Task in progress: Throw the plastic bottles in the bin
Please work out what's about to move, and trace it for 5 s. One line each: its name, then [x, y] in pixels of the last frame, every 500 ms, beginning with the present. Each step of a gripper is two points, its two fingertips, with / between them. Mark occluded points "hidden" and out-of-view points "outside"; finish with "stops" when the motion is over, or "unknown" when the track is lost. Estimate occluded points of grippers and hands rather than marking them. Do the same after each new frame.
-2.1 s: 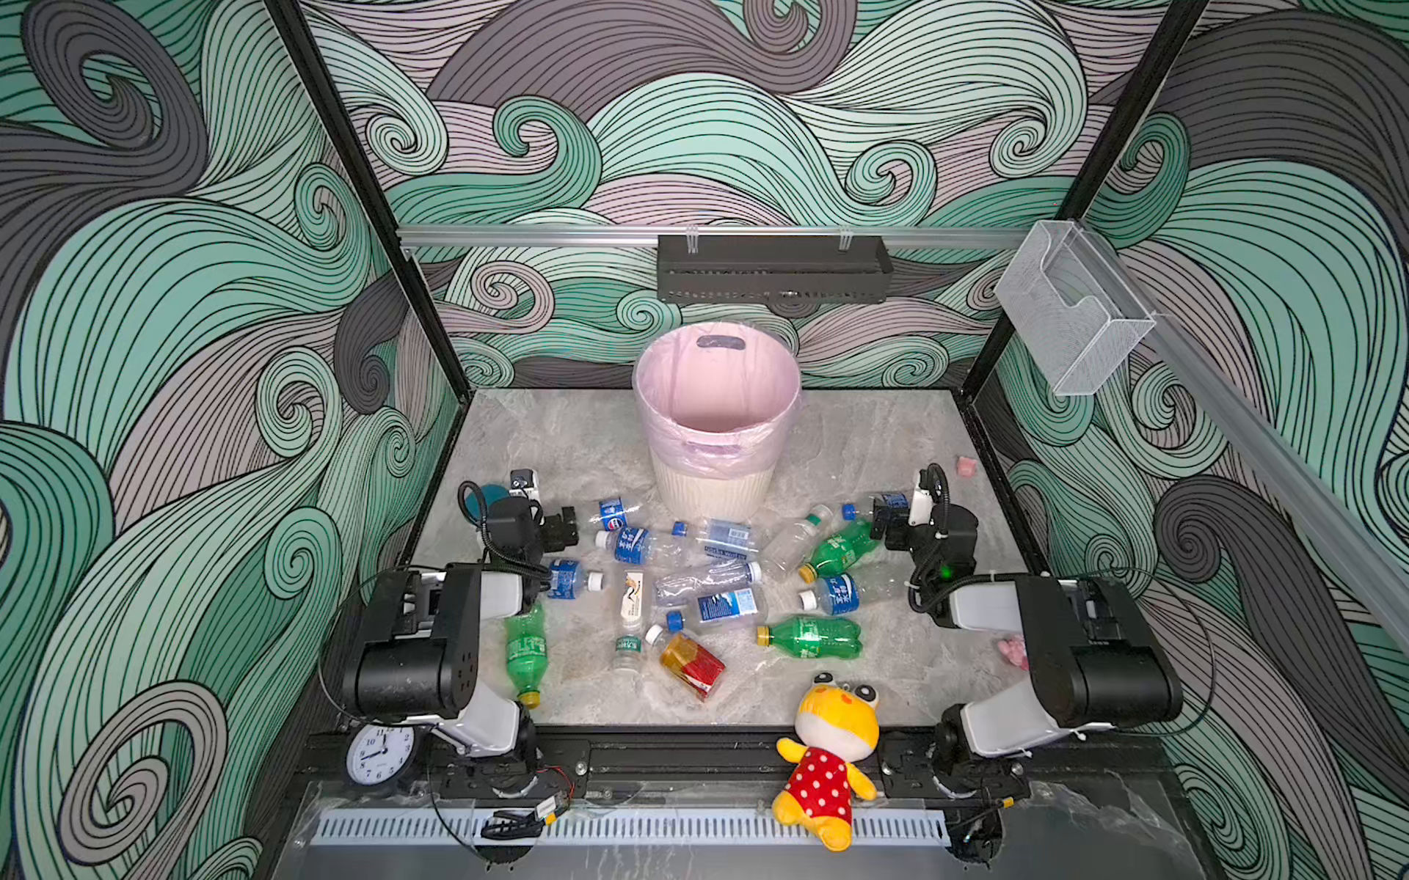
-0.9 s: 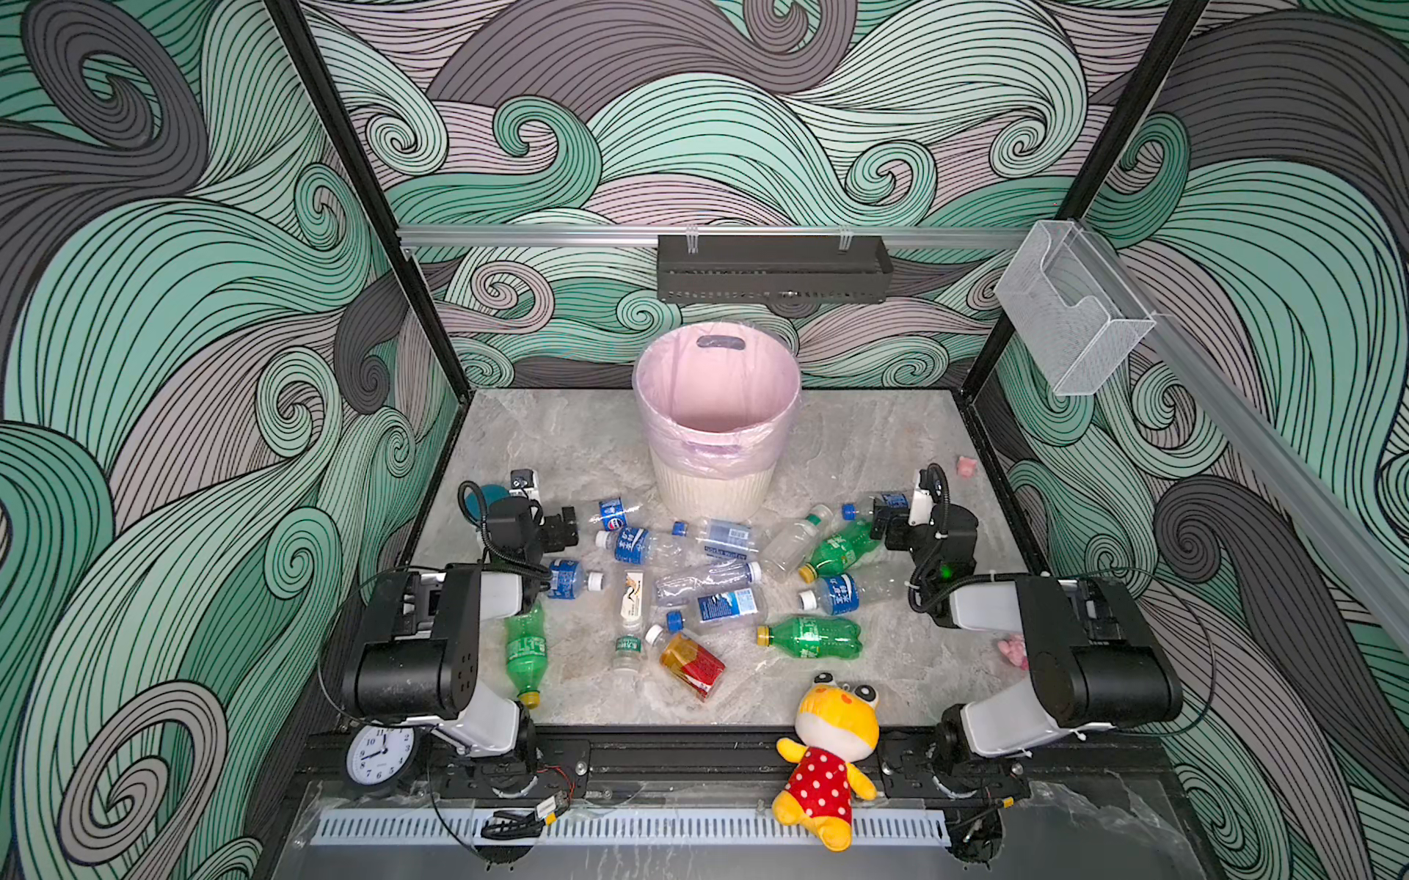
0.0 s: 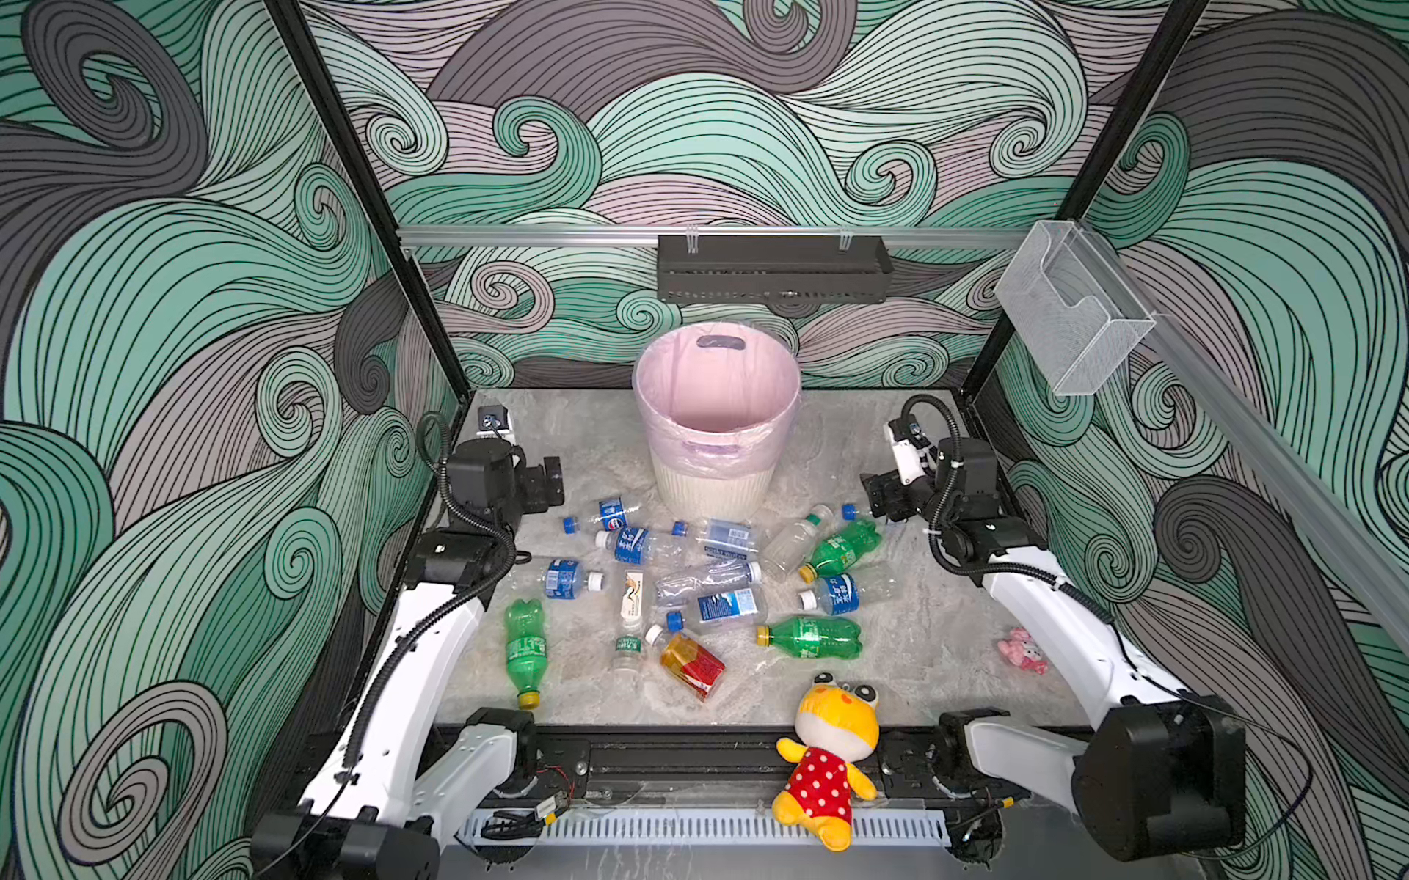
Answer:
clear bottle with blue label and white cap: [854, 587] [854, 587] [854, 587] [854, 587] [849, 591] [841, 597] [839, 573] [852, 538] [845, 450] [795, 317] hidden
left gripper: [557, 462]/[561, 499] [564, 503]/[564, 547] [568, 532]/[564, 579] [572, 538]/[565, 586] [573, 545]/[567, 591] [574, 551]/[568, 599] [574, 546]/[568, 593] [568, 537]/[566, 583] [564, 533]/[566, 579] [563, 532]/[567, 576] [548, 527]/[557, 570]
right gripper: [863, 480]/[872, 515] [849, 526]/[873, 558] [845, 572]/[881, 598] [844, 590]/[879, 613] [843, 592]/[867, 620] [847, 585]/[851, 622] [849, 560]/[845, 597] [849, 535]/[853, 573] [820, 465]/[848, 507] [769, 353]/[801, 398] [785, 397]/[818, 445]

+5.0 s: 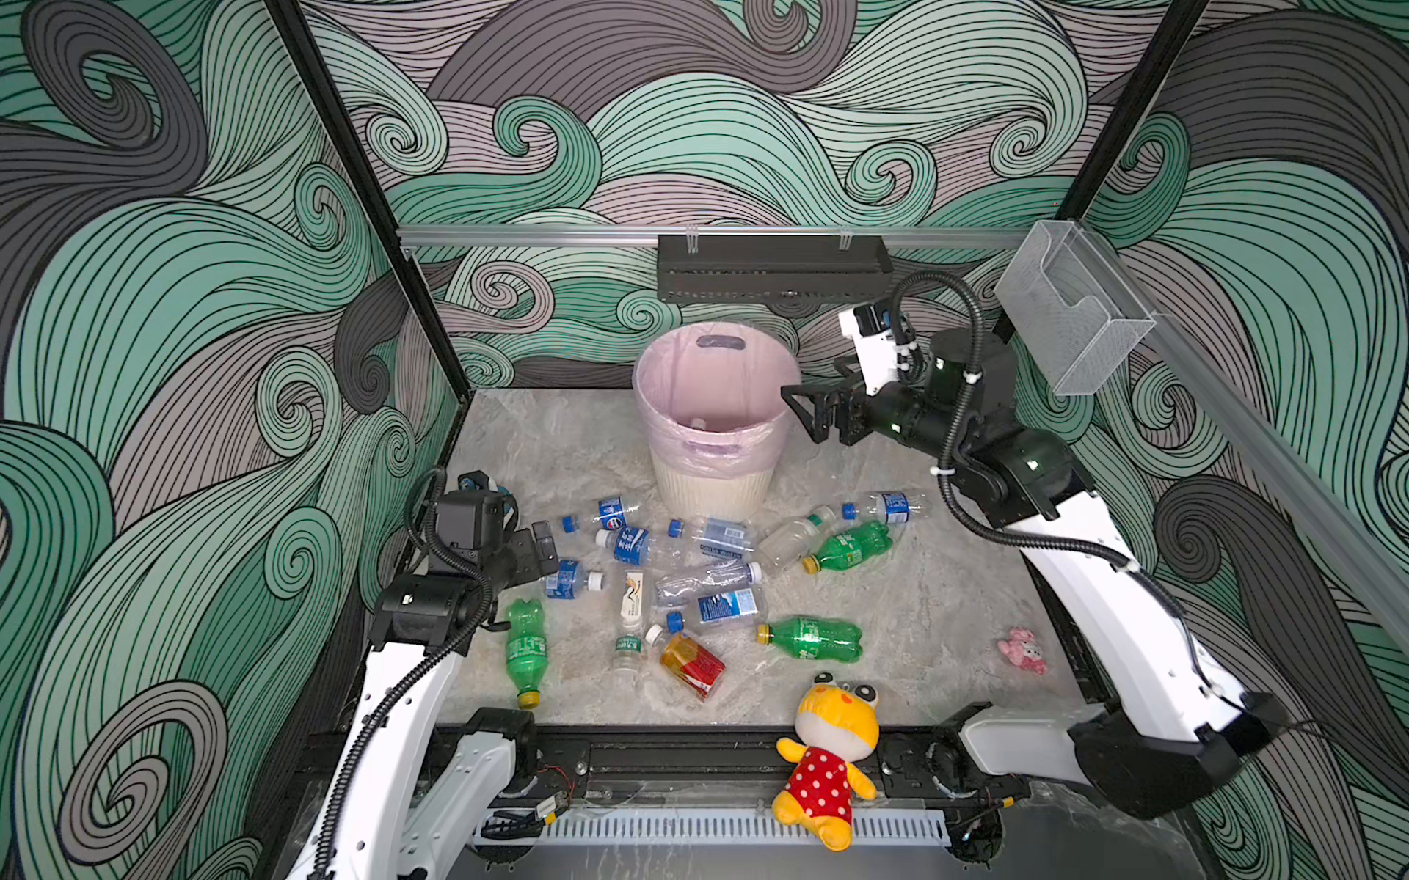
green bottle with yellow cap: [526, 649] [526, 649] [526, 649] [540, 646] [544, 640] [572, 530] [630, 378] [708, 398] hidden hidden hidden
left gripper: [548, 526]/[557, 570] [546, 539]/[561, 576] [517, 647]/[561, 623] [520, 655]/[566, 629] [522, 651]/[568, 629] [568, 525]/[594, 524] [650, 350]/[652, 385] [665, 360]/[661, 406] [618, 463]/[610, 515] [593, 524]/[586, 577] [581, 543]/[576, 598]
right gripper: [784, 392]/[817, 440] [804, 475]/[832, 519] [812, 471]/[839, 517] [820, 469]/[844, 518] [823, 473]/[848, 521] [837, 498]/[852, 542] [854, 525]/[861, 567] [880, 529]/[879, 571] [889, 520]/[885, 556] [889, 491]/[878, 523] [887, 478]/[874, 505]

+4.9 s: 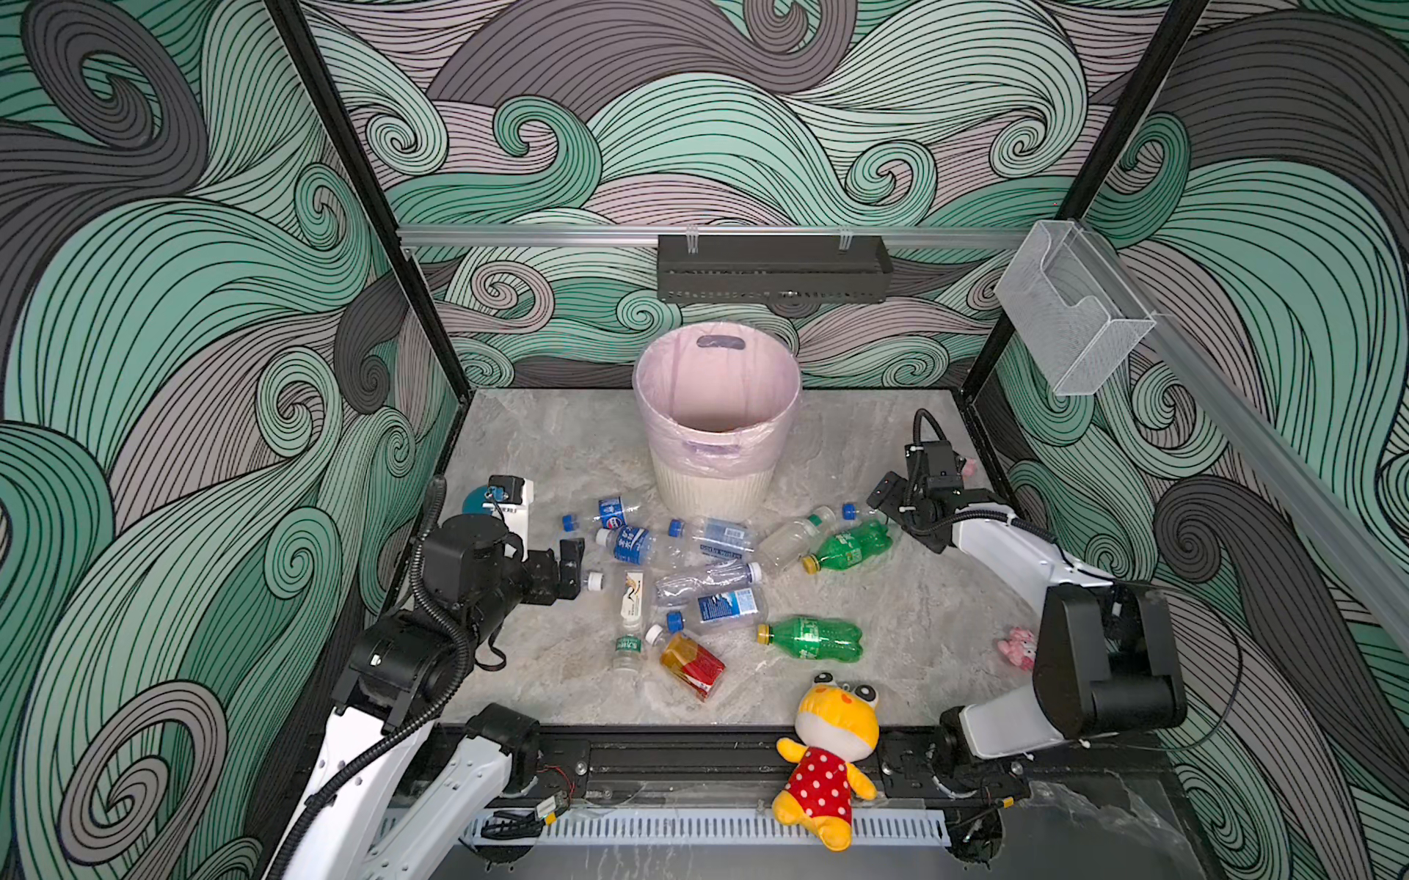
clear bottle with blue label and blue cap: [887, 508] [887, 508] [891, 506] [895, 497] [902, 485] [888, 489] [772, 387] hidden hidden hidden hidden
green bottle with yellow cap: [848, 548] [848, 548] [851, 553] [856, 570] [856, 582] stops
right gripper: [887, 477]/[872, 504] [885, 480]/[885, 515] [889, 483]/[909, 518] [895, 475]/[919, 507] [899, 455]/[923, 488] [879, 452]/[907, 489] [766, 330]/[797, 370] [782, 356]/[811, 404] [824, 461]/[848, 508] [834, 489]/[856, 535] [838, 498]/[860, 544]

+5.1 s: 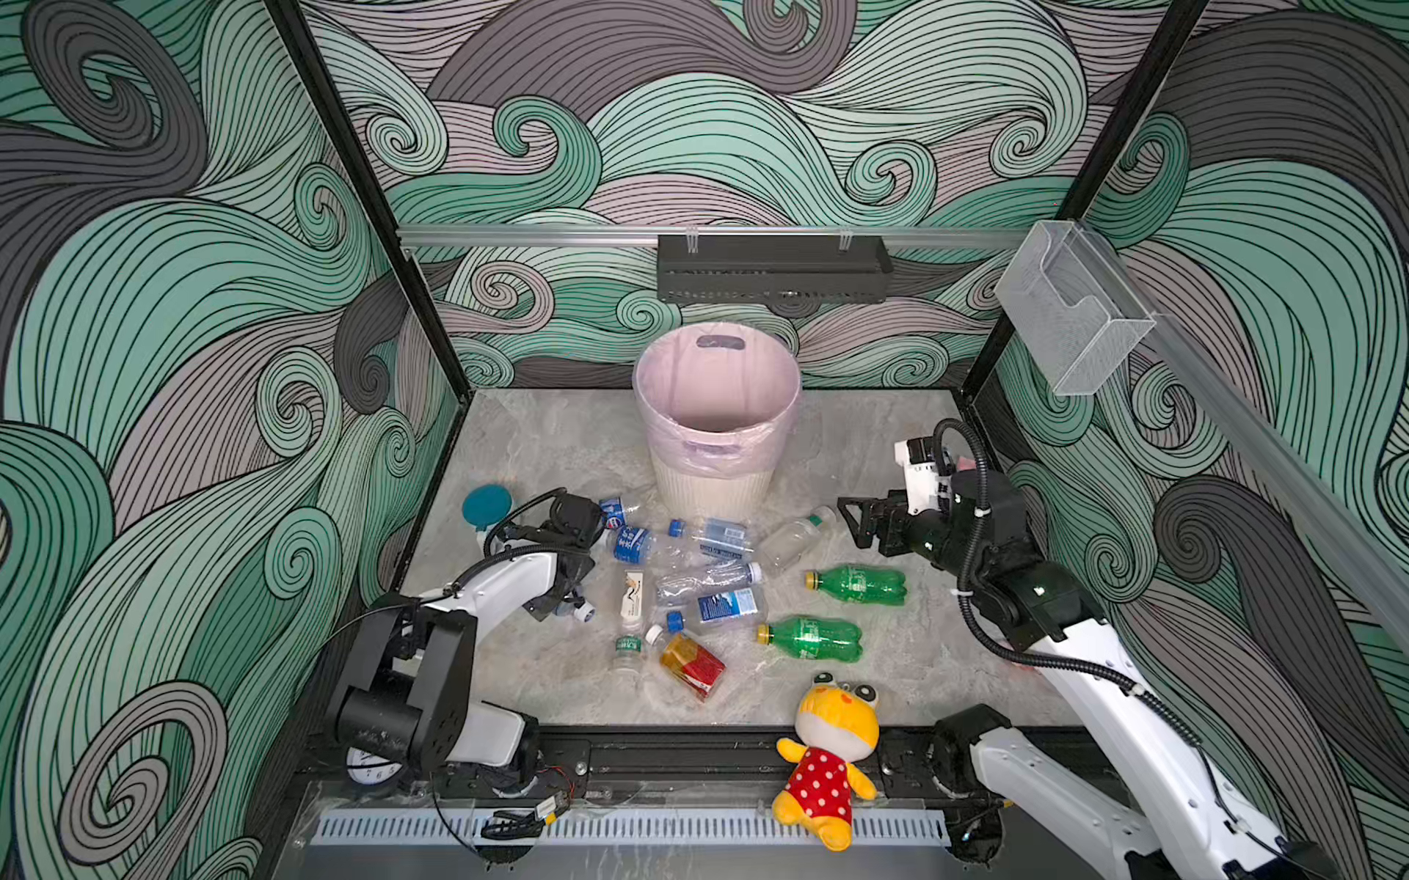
clear bottle with blue label and white cap: [553, 579] [553, 583] [546, 559] [572, 447] [642, 423] [691, 422] stops
green bottle with yellow cap: [856, 585] [856, 585] [856, 585] [856, 585] [856, 585] [856, 585] [856, 585] [858, 586] [861, 587] [861, 565] [858, 548]
left gripper: [581, 565]/[548, 612] [579, 574]/[544, 614] [572, 554]/[537, 585] [596, 439]/[587, 479] [630, 410]/[624, 456] [627, 458]/[620, 509] [587, 538]/[581, 591] stops
right gripper: [839, 499]/[861, 546] [841, 499]/[861, 546] [852, 510]/[867, 554] [854, 525]/[866, 565] [865, 536]/[870, 576] [859, 549]/[870, 587] [838, 568]/[865, 597] [846, 576]/[862, 604] [863, 570]/[850, 603] [868, 551]/[850, 581] [858, 537]/[854, 571]

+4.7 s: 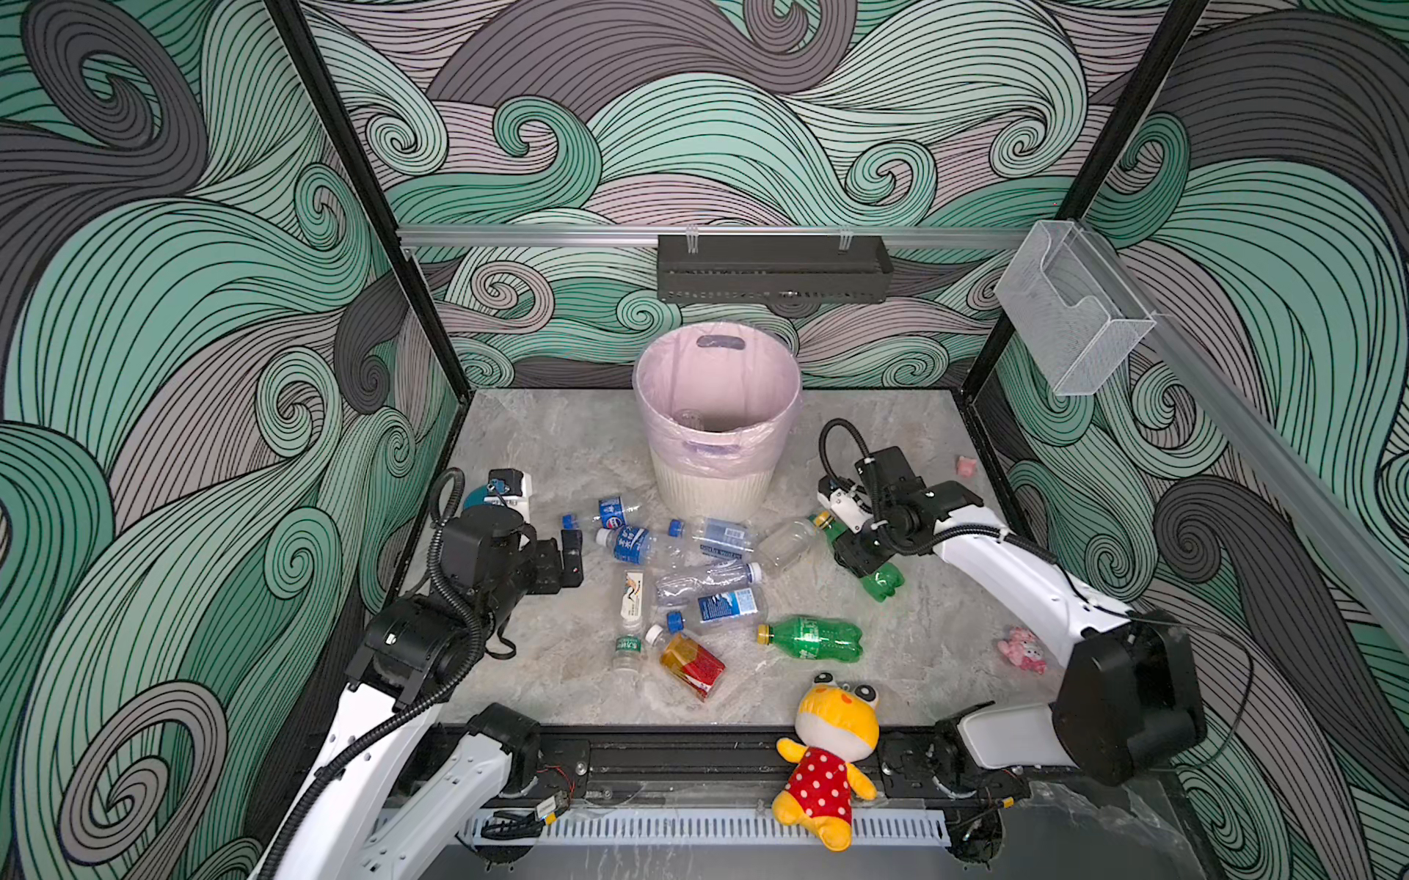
green bottle with yellow cap: [861, 557] [856, 542] [838, 497] [766, 332] [751, 395] [744, 425] stops
clear bottle with white and green label: [630, 618] [630, 618] [630, 618] [630, 618] [630, 618] [630, 618] [630, 618] [627, 618] [609, 609] [582, 581] [656, 426]
left gripper: [581, 532]/[579, 585] [575, 534]/[578, 585] [571, 534]/[578, 585] [575, 532]/[581, 583] [597, 540]/[602, 589] [619, 548]/[623, 595] [639, 559]/[641, 602] [644, 581]/[625, 611] [627, 586]/[596, 609] [598, 555]/[586, 593] [662, 399]/[659, 448]
right gripper: [870, 543]/[850, 572] [850, 532]/[857, 570] [820, 491]/[849, 536] [746, 330]/[777, 376] [820, 415]/[842, 468] [859, 488]/[874, 537] [864, 516]/[875, 559] [867, 515]/[875, 557] [867, 515]/[875, 557] [863, 520]/[871, 562] [853, 532]/[868, 575]

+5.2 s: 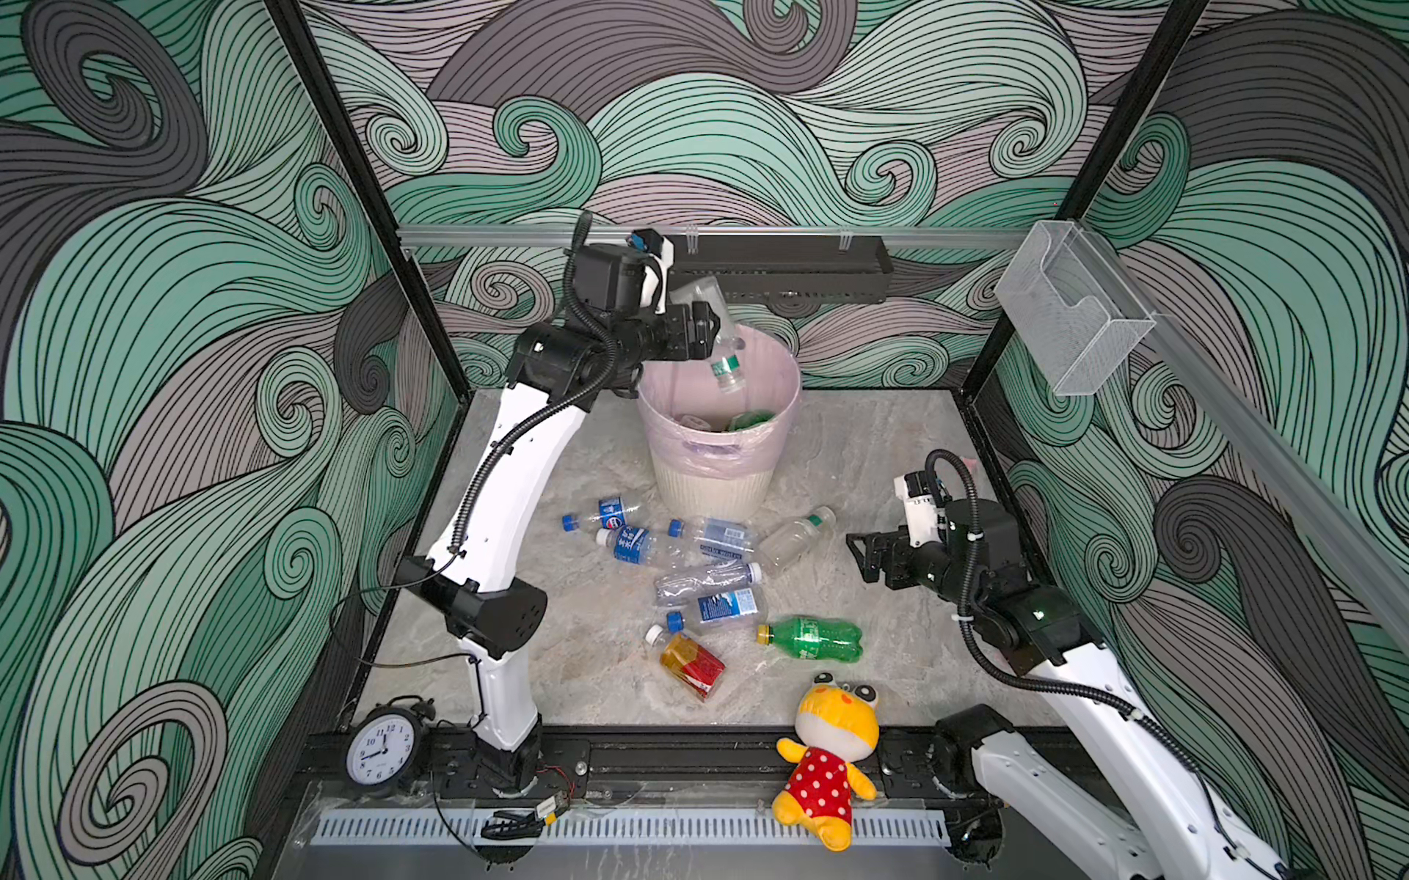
clear bottle with white and green label: [713, 332] [700, 411] stops
green bottle with yellow cap: [810, 638] [810, 638] [810, 638] [810, 638] [815, 640] [821, 634] [843, 582] [861, 548] [861, 497] [715, 392] [718, 427]
left gripper: [713, 306]/[709, 356] [632, 460]/[621, 515] [597, 551]/[593, 604] [586, 557]/[586, 609] [586, 554]/[583, 609] [583, 554]/[583, 607] [583, 554]/[583, 607] [585, 554]/[585, 606] [586, 552]/[588, 605] [592, 539]/[592, 590] [605, 543]/[603, 596]
right gripper: [848, 537]/[867, 581] [819, 561]/[848, 596] [802, 609]/[839, 635] [793, 636]/[826, 660] [806, 623]/[808, 662] [821, 616]/[806, 651] [821, 572]/[842, 607] [830, 540]/[863, 580] [832, 488]/[865, 535] [724, 343]/[755, 387] [826, 436]/[854, 491]

